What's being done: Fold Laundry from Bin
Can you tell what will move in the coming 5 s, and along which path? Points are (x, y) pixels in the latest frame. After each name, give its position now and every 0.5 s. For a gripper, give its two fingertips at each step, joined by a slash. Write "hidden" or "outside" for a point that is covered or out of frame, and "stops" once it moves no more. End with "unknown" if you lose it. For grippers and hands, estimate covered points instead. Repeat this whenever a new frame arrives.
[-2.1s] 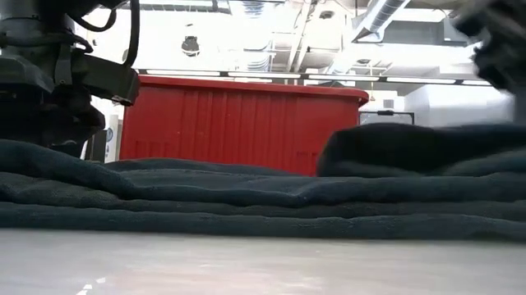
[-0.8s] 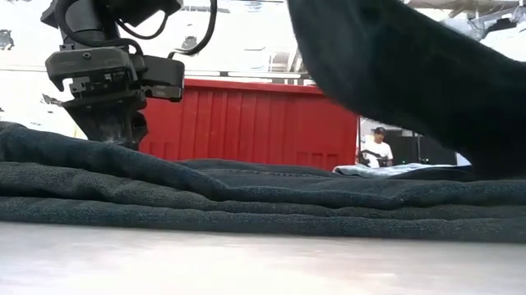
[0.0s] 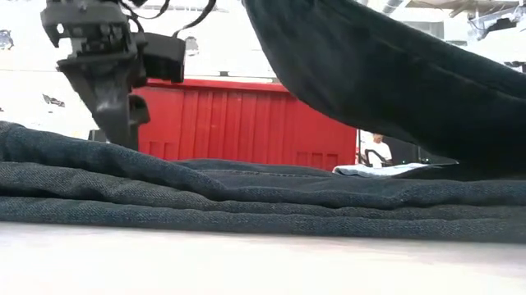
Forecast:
dark blue jeans: (293, 161) (292, 161) (292, 161) (289, 161) (271, 172) (270, 169) (261, 184) (259, 188) stops
robot's left gripper: (133, 166)/(122, 149) (113, 99)/(95, 82) (141, 61)/(137, 43) (143, 63)/(139, 46) (143, 63)/(141, 46) (146, 62)/(145, 43) (148, 61)/(148, 42) (161, 49)/(160, 25) (145, 105)/(160, 83) (158, 132)/(174, 126) (167, 161)/(168, 162)
robot's right gripper: outside outside outside outside (185, 13)/(187, 22) (137, 29)/(141, 44) (139, 39)/(149, 68) outside outside/(410, 0) outside/(432, 3) outside

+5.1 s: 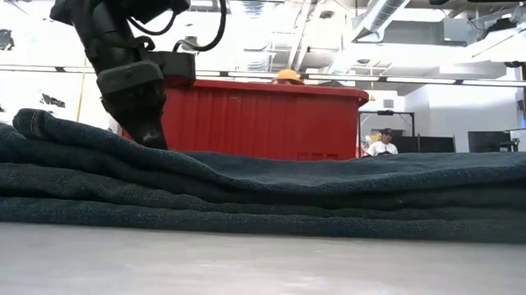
dark blue jeans: (259, 188) (259, 184) (259, 179) (263, 179) (263, 179) (263, 182) (263, 185) (263, 187) (263, 188) (265, 190) (268, 192)
robot's left gripper: (165, 164)/(165, 164) (176, 143)/(176, 143) (151, 110)/(151, 110) (134, 115)/(134, 115) (127, 116)/(127, 116) (114, 117)/(114, 117) (115, 77)/(115, 77) (114, 81)/(103, 76) (208, 49)/(212, 38) (183, 112)/(186, 109) (88, 207)/(91, 204)
robot's right gripper: outside outside outside outside/(446, 20) (498, 155)/(500, 159) outside outside outside outside stops

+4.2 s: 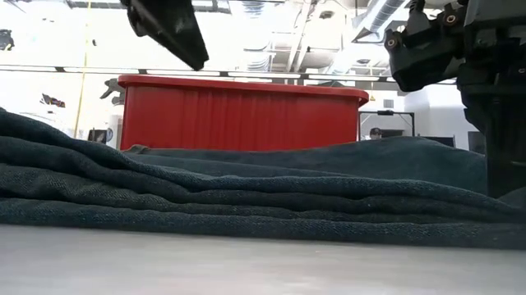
dark blue jeans: (263, 188) (266, 191) (270, 193) (273, 195) (273, 195) (274, 195) (276, 194) (286, 182) (281, 170) (263, 165) (262, 164)
robot's left gripper: (203, 66)/(207, 61) (148, 150)/(150, 147) (77, 223)/(81, 219) (98, 226)/(101, 221) (104, 226)/(107, 222) (104, 226)/(107, 223) (113, 224)/(116, 221) (156, 211)/(161, 206) (200, 192)/(206, 185) (243, 115)/(248, 104) (123, 162)/(123, 162)
robot's right gripper: outside outside (521, 217)/(521, 218) outside outside (521, 216)/outside outside outside (407, 40)/(411, 44) (332, 32)/(334, 36) (334, 33)/(337, 37)

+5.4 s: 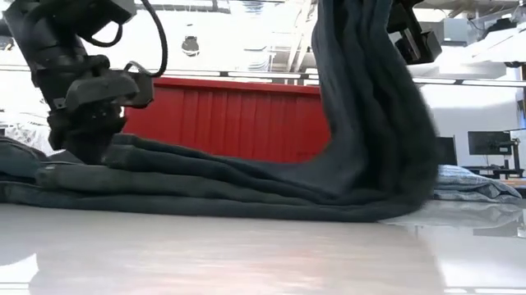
dark blue jeans: (275, 162) (335, 148) (351, 144) (355, 143) (355, 143) (354, 142) (352, 141) (335, 144) (315, 152) (308, 156) (305, 156)
robot's left gripper: (115, 192)/(115, 192) (164, 211)/(164, 211) (237, 212)/(237, 212) (231, 148)/(231, 148) (151, 120)/(151, 120) (147, 183)/(147, 183) (171, 197)/(171, 197) (176, 194)/(176, 194) (179, 192)/(179, 192) stops
robot's right gripper: (333, 31)/(335, 35) (318, 3)/(320, 8) outside outside outside outside outside (231, 15)/(232, 21) (214, 79)/(215, 84) (208, 71)/(216, 100) (253, 38)/(261, 59)

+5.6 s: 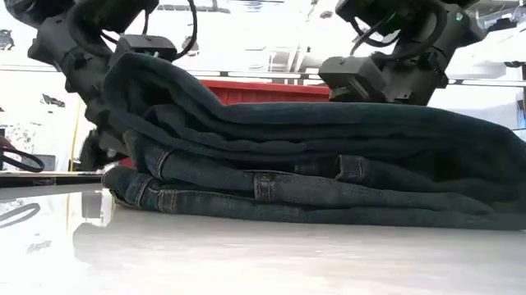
dark blue jeans: (302, 156) (276, 155) (275, 155) (268, 155) (257, 155) (248, 153) (245, 152) (244, 153) (241, 152) (240, 152) (241, 163)
robot's left gripper: (171, 170)/(171, 170) (183, 27)/(183, 27) (240, 12)/(240, 12) (188, 169)/(188, 169) (173, 186)/(173, 186) (173, 187)/(173, 187) (196, 77)/(196, 77) (174, 162)/(174, 162) (179, 117)/(179, 117) (180, 26)/(180, 26) (171, 169)/(171, 169)
robot's right gripper: (355, 191)/(355, 191) (344, 213)/(345, 214) (335, 211)/(336, 212) (334, 212)/(334, 212) (322, 140)/(323, 140) (321, 187)/(321, 187) (326, 201)/(326, 202) stops

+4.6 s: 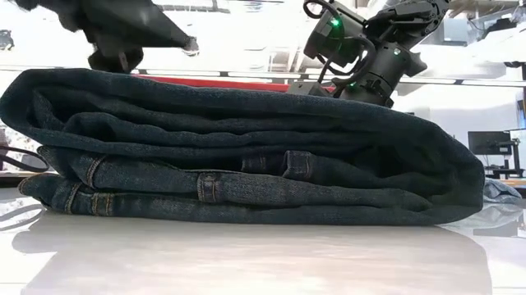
dark blue jeans: (240, 152) (242, 166) (235, 172) (230, 171) (230, 170) (231, 170) (231, 170) (231, 169) (188, 169) (145, 168) (103, 168)
light blue striped garment: (426, 183) (426, 183) (426, 183) (426, 183) (426, 183) (428, 183) (415, 181) (413, 175) (416, 173) (420, 171) (423, 170)
robot's left gripper: (189, 42)/(189, 42) (166, 185)/(166, 185) (170, 183)/(170, 183) (186, 163)/(186, 163) (184, 163)/(184, 163) (181, 163)/(181, 163) (182, 164)/(182, 164) (191, 158)/(191, 158) (144, 203)/(144, 203) (75, 232)/(75, 232) (30, 166)/(30, 166)
robot's right gripper: (323, 202)/(324, 202) (322, 201)/(322, 201) (373, 126)/(379, 130) (465, 137)/(512, 135) (464, 172)/(519, 170) (467, 206)/(524, 204) (476, 215)/(484, 214) (441, 178)/(445, 178) (379, 178)/(401, 186) (452, 129)/(476, 133) (453, 139)/(488, 147)

